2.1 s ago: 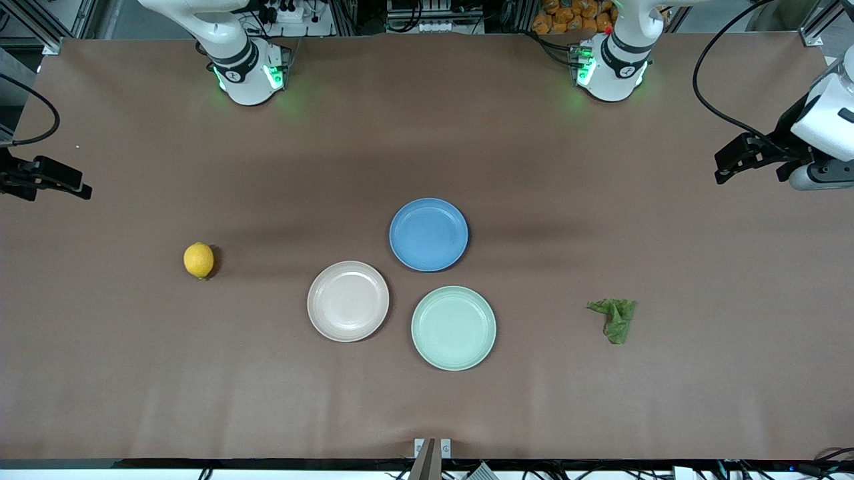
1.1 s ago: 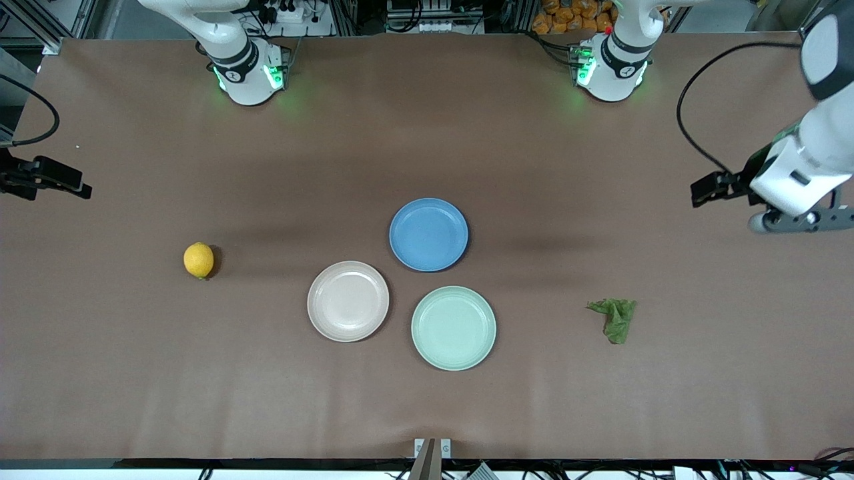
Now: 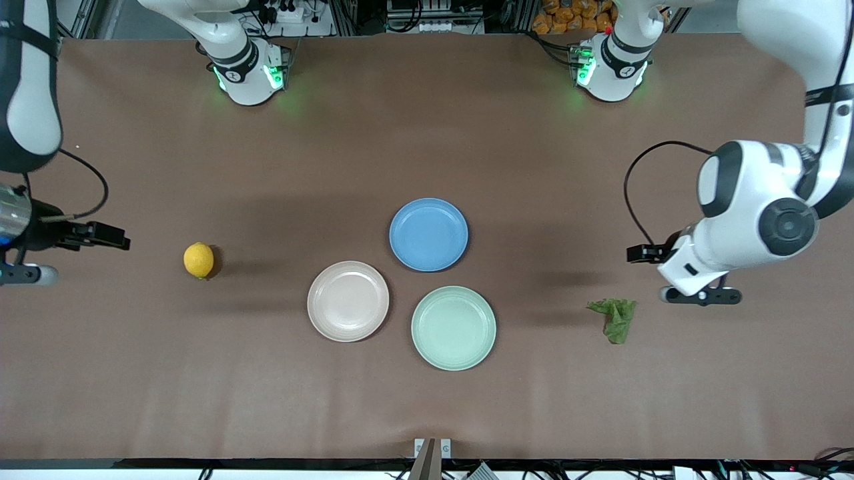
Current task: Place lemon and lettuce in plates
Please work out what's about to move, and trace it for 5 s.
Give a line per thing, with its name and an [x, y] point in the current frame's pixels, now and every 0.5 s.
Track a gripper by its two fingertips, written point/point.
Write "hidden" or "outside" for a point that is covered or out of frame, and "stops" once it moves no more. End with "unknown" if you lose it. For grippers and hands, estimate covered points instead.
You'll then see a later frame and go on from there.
yellow lemon: [199, 260] [199, 260] [199, 260] [199, 260] [199, 261] [199, 261] [199, 263] [199, 263] [199, 263] [194, 270] [197, 282]
green lettuce leaf: [615, 319] [615, 319] [615, 319] [615, 319] [615, 320] [615, 321] [610, 325] [605, 327] [587, 323] [548, 314] [493, 320]
robot's left gripper: [634, 259]/[677, 259] [617, 264]/[657, 266] [609, 268]/[649, 270] [604, 281]/[642, 283] [597, 300]/[634, 302] [596, 308]/[633, 311] [597, 311]/[617, 313] [608, 314]/[609, 314] [593, 312]/[595, 312] [553, 301]/[555, 301] [499, 313]/[501, 314]
robot's right gripper: [80, 245]/[126, 244] [111, 261]/[153, 261] [148, 261]/[185, 261] [166, 256]/[201, 256] [175, 258]/[210, 258] [182, 260]/[216, 260] [188, 263]/[221, 263] [190, 263]/[221, 263] [196, 264]/[217, 264] [190, 270]/[211, 270] [194, 284]/[216, 283]

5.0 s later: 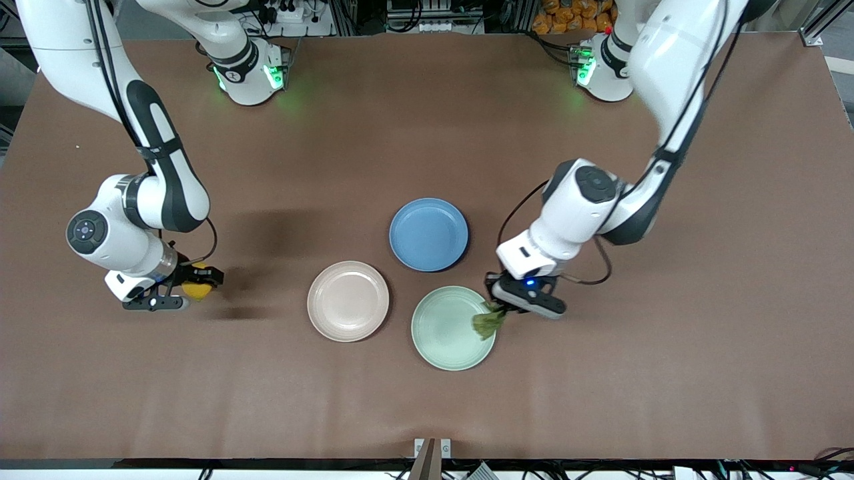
yellow lemon: [198, 283] [221, 303] [248, 317] [274, 323] [299, 319] [319, 314] [328, 311] [334, 309] [339, 306] stops
green lettuce leaf: [490, 320] [462, 324] stops
robot's left gripper: [495, 314]/[497, 315] [465, 320]/[468, 322] [455, 317]/[483, 332] [467, 301]/[503, 319] [551, 279]/[593, 291] [620, 240]/[668, 246] [671, 196]/[728, 198] [681, 186]/[739, 186] [688, 177]/[745, 177] [717, 169]/[776, 167] [709, 164]/[768, 164]
robot's right gripper: [194, 285]/[217, 284] [221, 307]/[244, 305] [242, 329]/[265, 326] [279, 328]/[302, 328] [298, 322]/[320, 325] [315, 314]/[337, 317] [329, 307]/[350, 311] [337, 302]/[358, 307] [329, 301]/[361, 309] [325, 300]/[357, 308] [305, 298]/[339, 308]

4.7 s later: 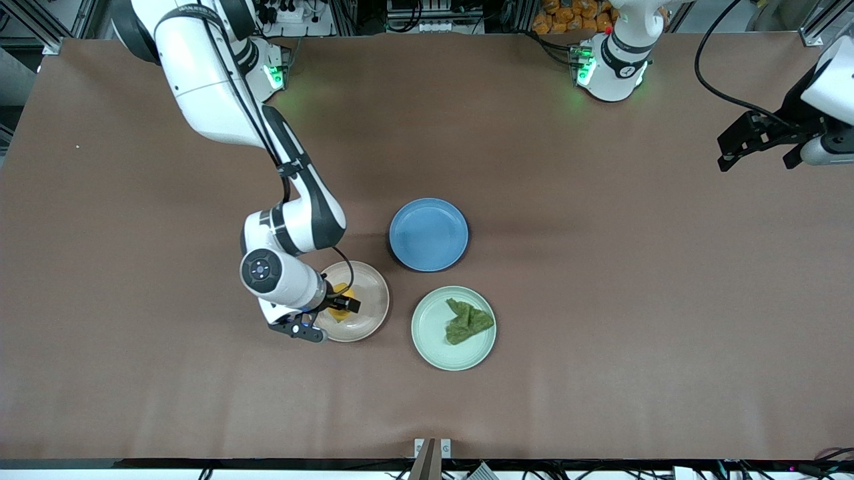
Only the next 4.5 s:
robot's left gripper: [722, 168]/[782, 165] [716, 164]/[774, 164] [725, 164]/[784, 164] [716, 168]/[772, 168] [722, 174]/[778, 173] [723, 177]/[779, 176] [726, 178]/[782, 177] [727, 178]/[783, 177] [733, 178]/[790, 177] [739, 177]/[797, 177]
robot's right gripper: [320, 299]/[353, 307] [295, 300]/[329, 309] [247, 302]/[283, 305] [187, 292]/[224, 288] [150, 274]/[188, 269] [118, 256]/[159, 251] [102, 230]/[144, 226] [79, 203]/[124, 199] [58, 182]/[106, 177] [19, 167]/[73, 162]

